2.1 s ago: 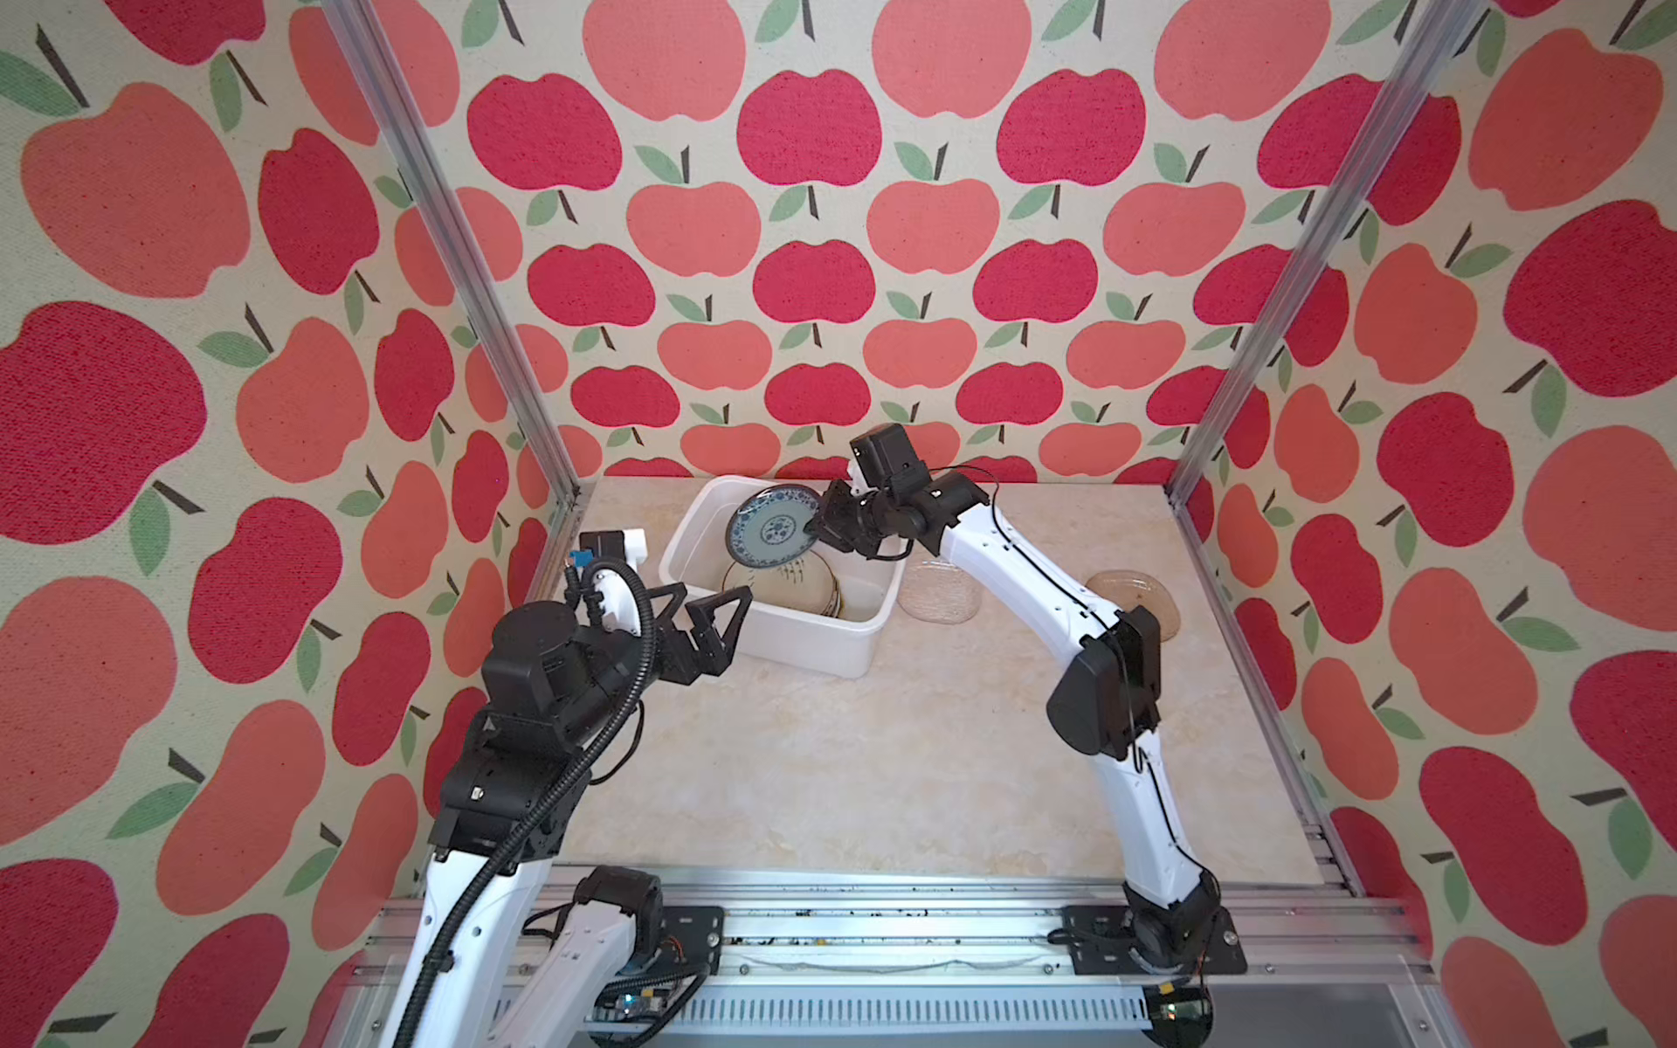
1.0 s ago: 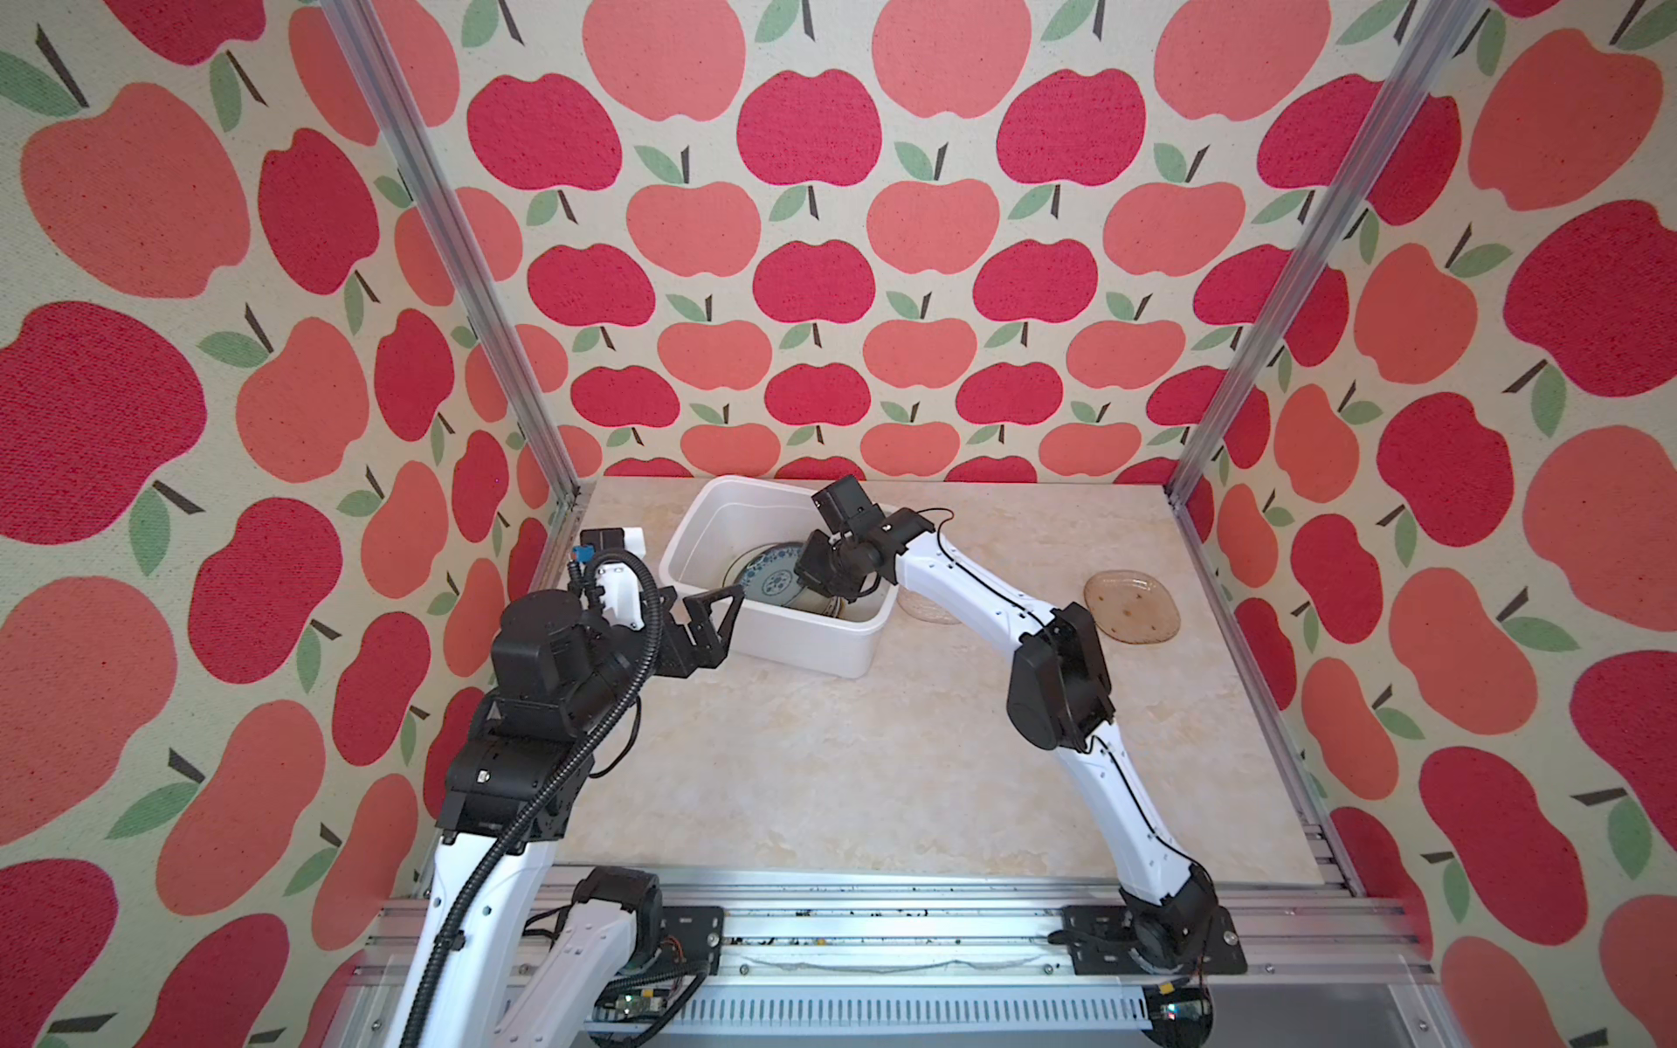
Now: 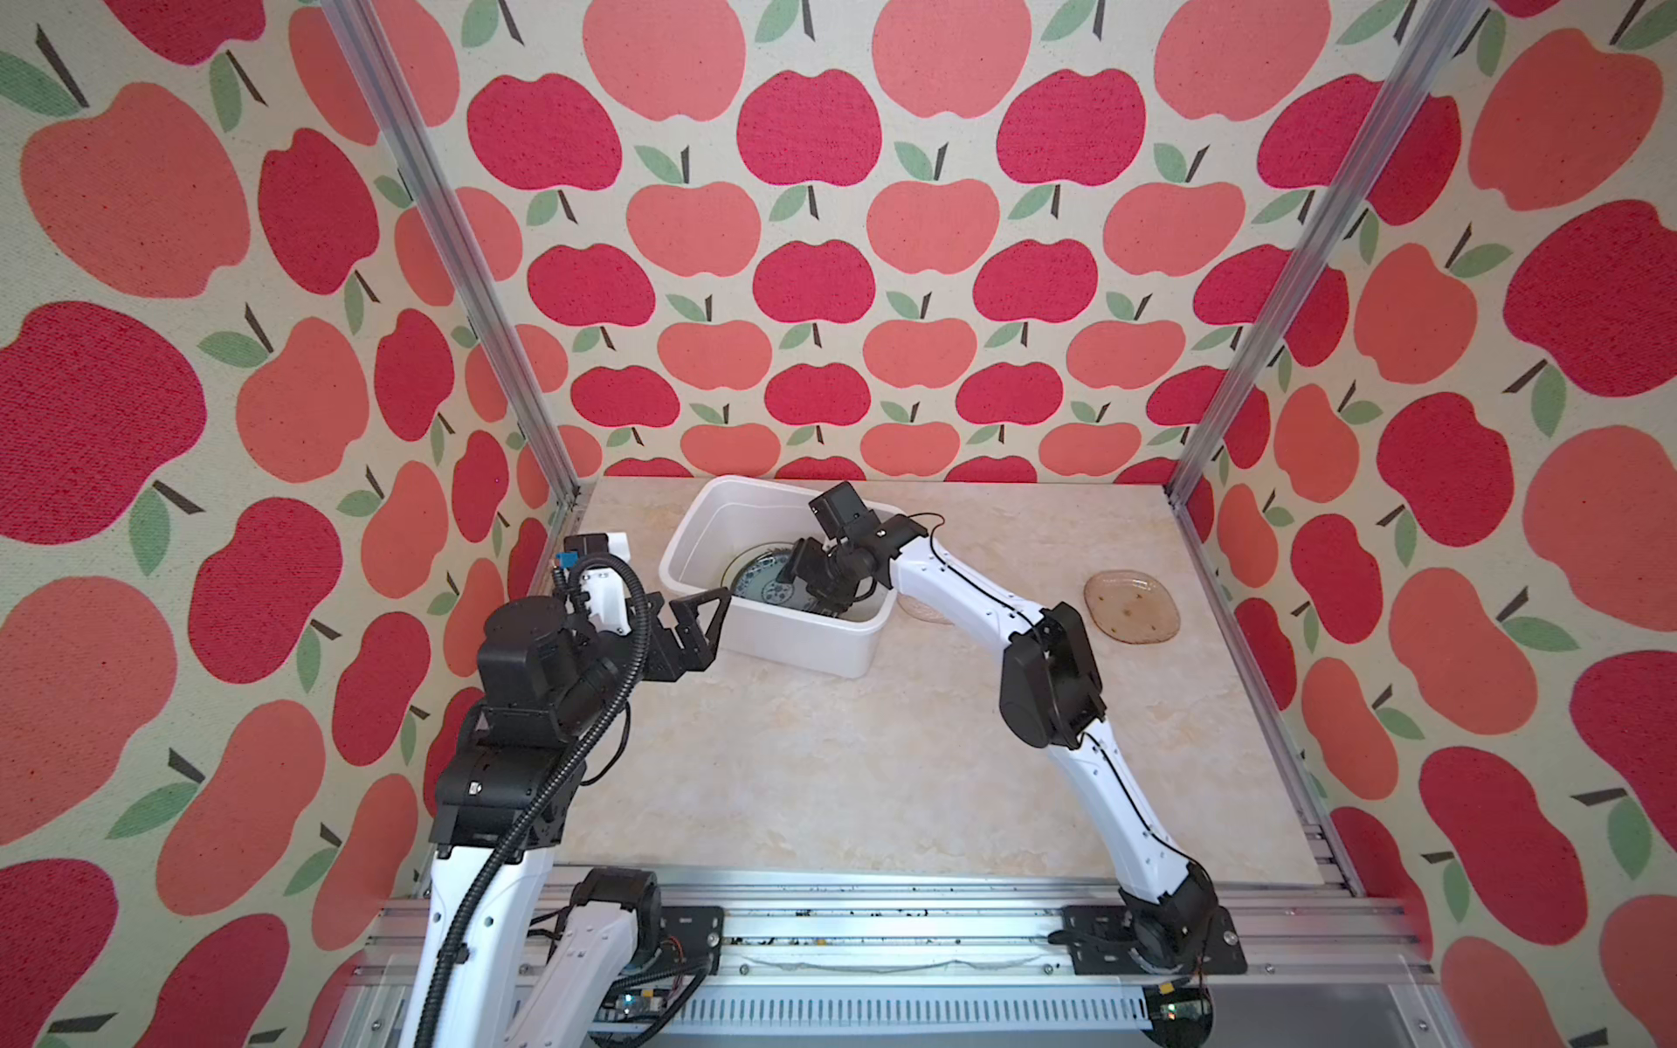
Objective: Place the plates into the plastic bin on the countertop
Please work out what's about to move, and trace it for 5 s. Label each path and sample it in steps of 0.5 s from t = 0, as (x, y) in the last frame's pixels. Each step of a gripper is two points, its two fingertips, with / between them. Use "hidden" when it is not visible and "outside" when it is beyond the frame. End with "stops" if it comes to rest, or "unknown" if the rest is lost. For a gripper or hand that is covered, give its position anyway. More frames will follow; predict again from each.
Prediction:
brown glass plate: (1132, 605) (1132, 605) (1132, 605) (1132, 605) (1132, 605) (1132, 605) (1132, 605) (1132, 605) (1129, 605) (1121, 566) (1024, 479)
robot's left gripper: (662, 596)/(726, 593) (663, 597)/(726, 593) (662, 596)/(724, 591) (675, 586)/(736, 585) (774, 597)/(837, 629) (847, 614)/(906, 654) (897, 629)/(941, 683) (949, 654)/(976, 724) (970, 662)/(996, 734) (920, 593)/(974, 655) (687, 598)/(762, 594)
robot's right gripper: (778, 577)/(811, 598) (778, 573)/(830, 592) (776, 546)/(828, 560) (824, 488)/(877, 499) (983, 563)/(1032, 585) (1127, 604)/(1163, 649) (1138, 635)/(1149, 676) (1135, 632)/(1140, 663) (1135, 636)/(1136, 645) (1145, 627)/(1145, 630) (1057, 513)/(1059, 515)

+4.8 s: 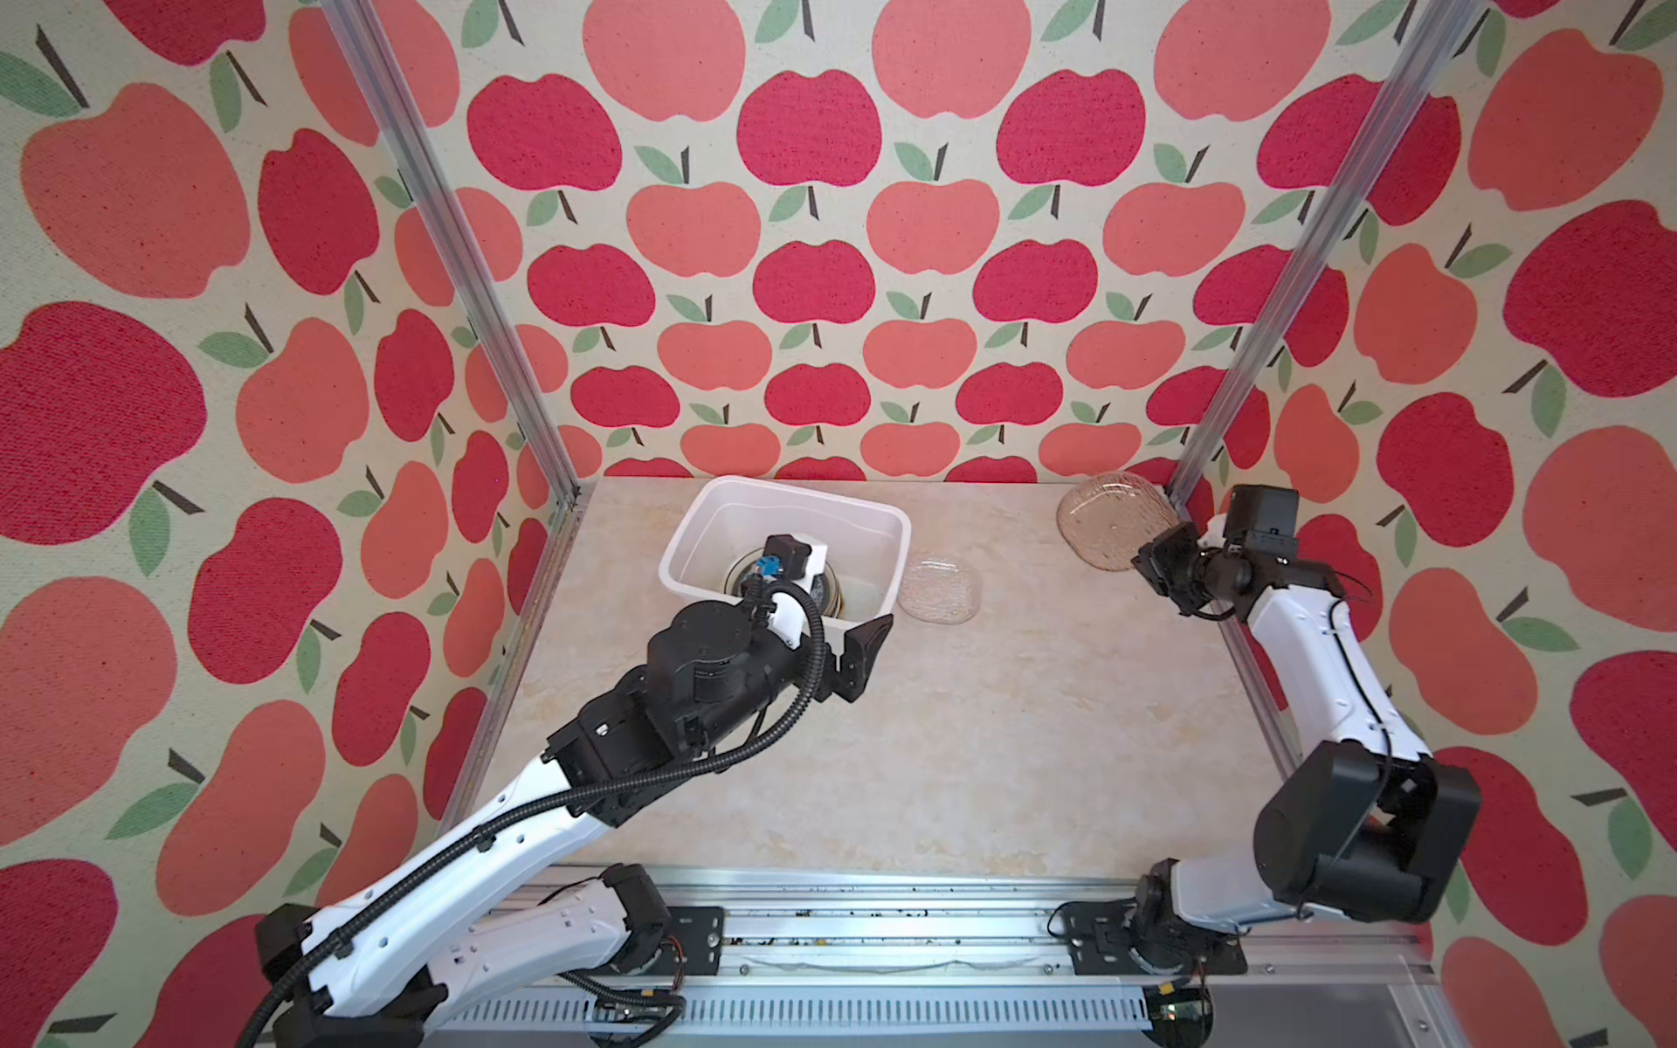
brown glass plate: (1114, 521) (921, 477) (788, 507) (757, 540) (754, 560) (758, 573) (760, 576) (765, 579) (775, 583) stops
robot's left gripper: (816, 578)/(888, 617) (626, 644)/(697, 616) (619, 683)/(689, 652) (630, 686)/(699, 657) (633, 687)/(701, 657) (629, 687)/(697, 656) (629, 687)/(697, 656) (627, 687)/(696, 655) (632, 677)/(701, 647) (659, 627)/(728, 611) (776, 565)/(846, 590)
robot's right gripper: (1134, 560)/(1135, 562) (940, 492)/(942, 493) (819, 537)/(821, 538) (794, 562)/(796, 563) (780, 580)/(782, 581) (786, 591)/(793, 596) (783, 588)/(797, 597) (781, 572)/(801, 585) (785, 548)/(805, 562) (842, 479)/(867, 493) (974, 557)/(999, 576)

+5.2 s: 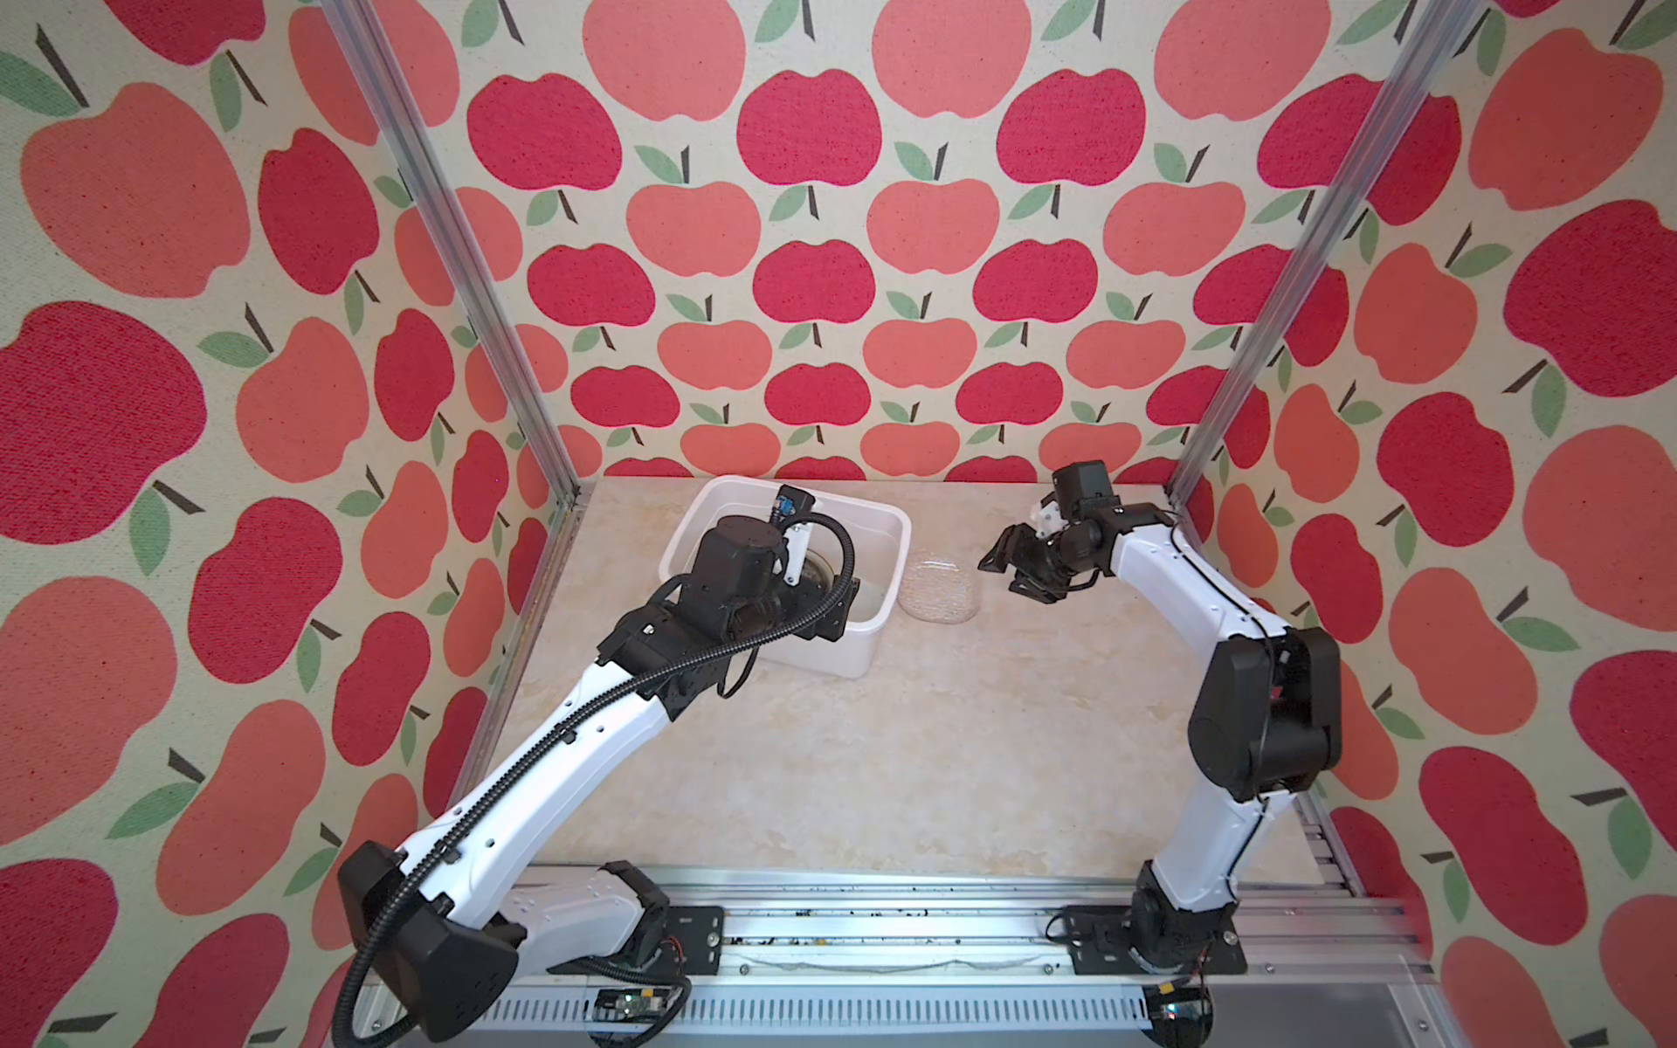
clear glass plate: (938, 589) (938, 589) (938, 589) (940, 586) (962, 558) (898, 524) (810, 521) (777, 552) (774, 571) stops
robot's left gripper: (788, 559)/(857, 584) (841, 565)/(905, 606) (843, 567)/(907, 608) (837, 567)/(903, 608) (776, 550)/(854, 585) (669, 593)/(756, 620) (646, 594)/(736, 623) stops
robot's right gripper: (979, 566)/(1009, 587) (978, 597)/(1000, 610) (974, 602)/(986, 610) (976, 596)/(977, 597) (1005, 582)/(1007, 583) (953, 538)/(956, 539) (840, 533)/(842, 535) (821, 558)/(823, 559) (812, 589)/(814, 591) (806, 592)/(814, 598) (799, 579)/(829, 601)

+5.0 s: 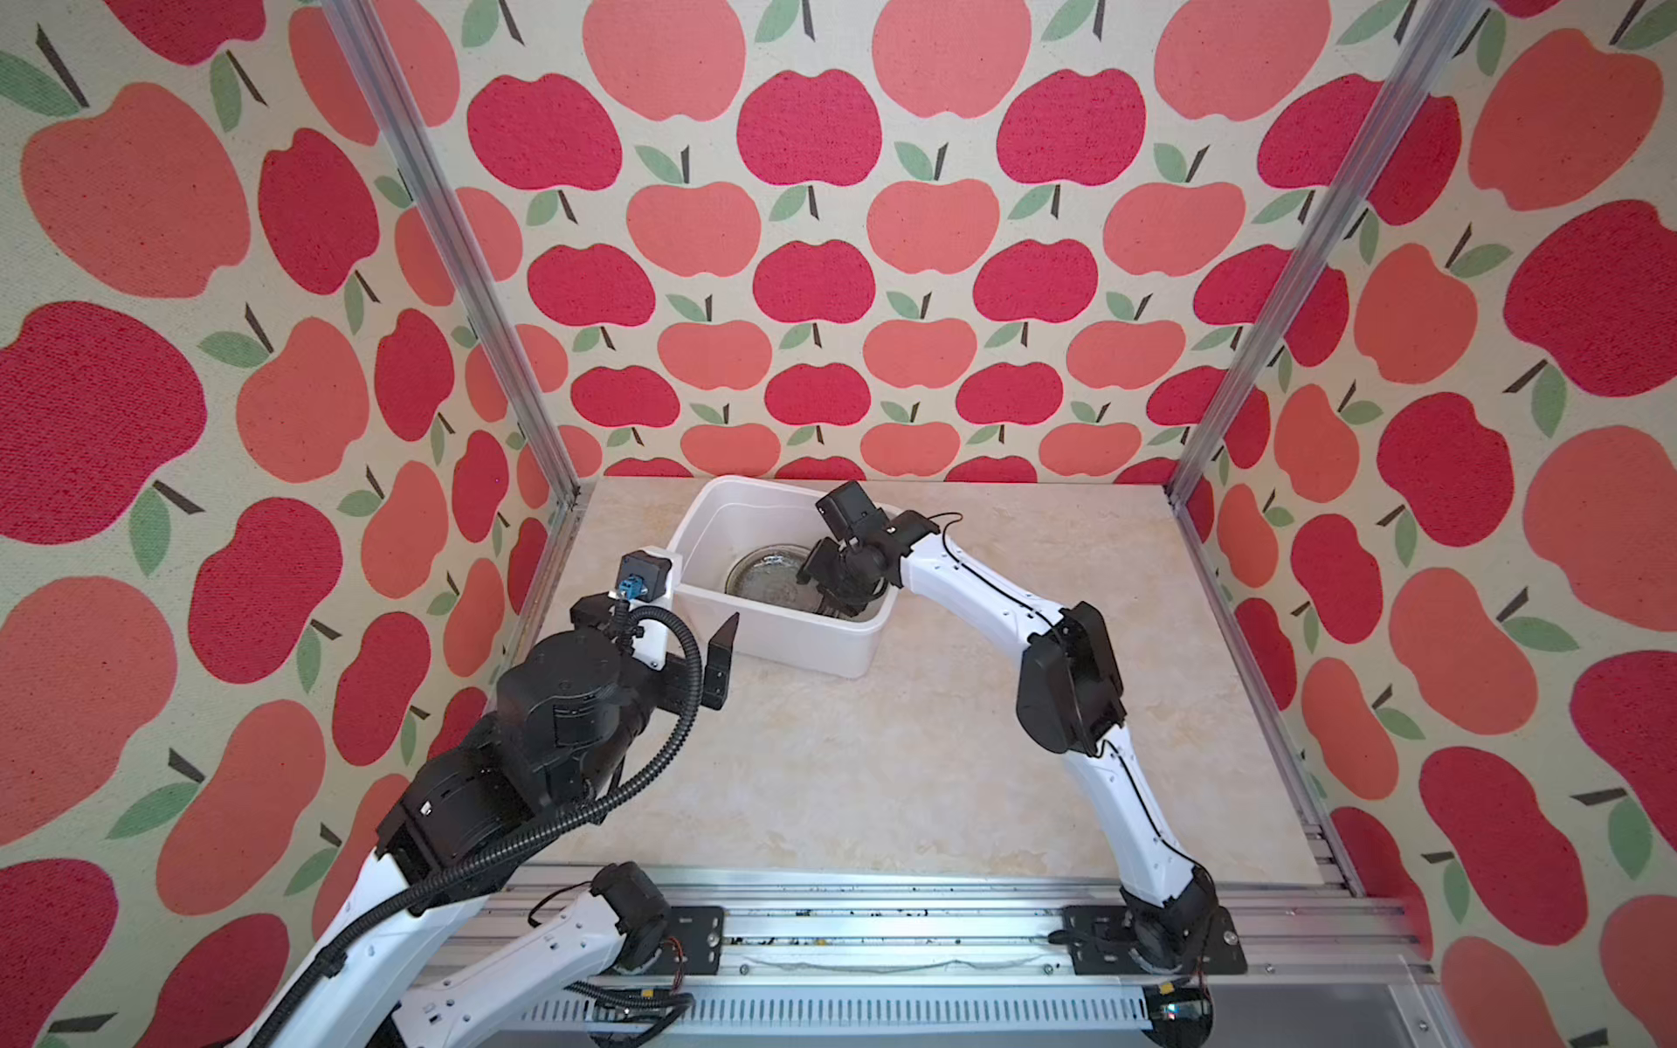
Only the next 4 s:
robot's left gripper: (646, 588)/(736, 618) (638, 592)/(729, 616) (628, 590)/(715, 588) (572, 643)/(644, 608) (583, 689)/(646, 659) (603, 658)/(663, 642) (622, 635)/(683, 627) stops
robot's right gripper: (799, 579)/(829, 601) (797, 563)/(843, 587) (834, 494)/(893, 502) (1075, 538)/(1142, 552) (1112, 648)/(1179, 660) (1075, 649)/(1143, 651) (1075, 631)/(1140, 632) stops

